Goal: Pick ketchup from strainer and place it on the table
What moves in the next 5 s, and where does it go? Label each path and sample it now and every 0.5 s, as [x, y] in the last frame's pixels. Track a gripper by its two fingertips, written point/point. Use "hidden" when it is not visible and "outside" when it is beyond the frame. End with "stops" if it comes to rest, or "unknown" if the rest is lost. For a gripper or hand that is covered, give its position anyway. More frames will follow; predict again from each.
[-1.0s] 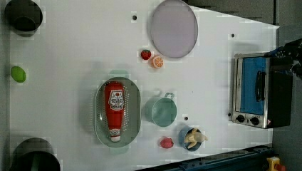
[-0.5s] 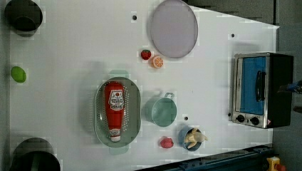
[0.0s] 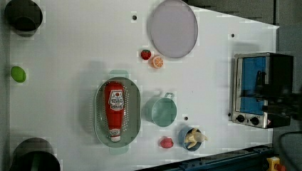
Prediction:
red ketchup bottle: [115, 109] [115, 109] [115, 109] [115, 109] [115, 109] [113, 108] [111, 107] [129, 107] [161, 90] [208, 72] [246, 71]
black robot gripper: [242, 94]/[263, 109] [177, 105]/[202, 112] [139, 112]/[162, 117] [118, 116]/[138, 119] [108, 120]/[126, 121] [104, 112]/[120, 113] [105, 109]/[117, 110] [123, 108]/[135, 110] [155, 91]/[167, 95] [202, 70]/[214, 74] [242, 67]/[251, 72]

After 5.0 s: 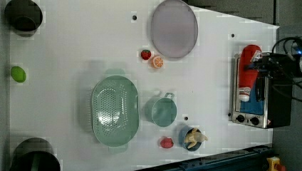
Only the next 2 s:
red ketchup bottle: [249, 71] [238, 86] [211, 90] [196, 92] [195, 94]
black robot gripper: [245, 67]/[254, 72] [233, 82]/[242, 87] [208, 87]/[217, 91] [204, 84]/[215, 90] [211, 79]/[226, 88]

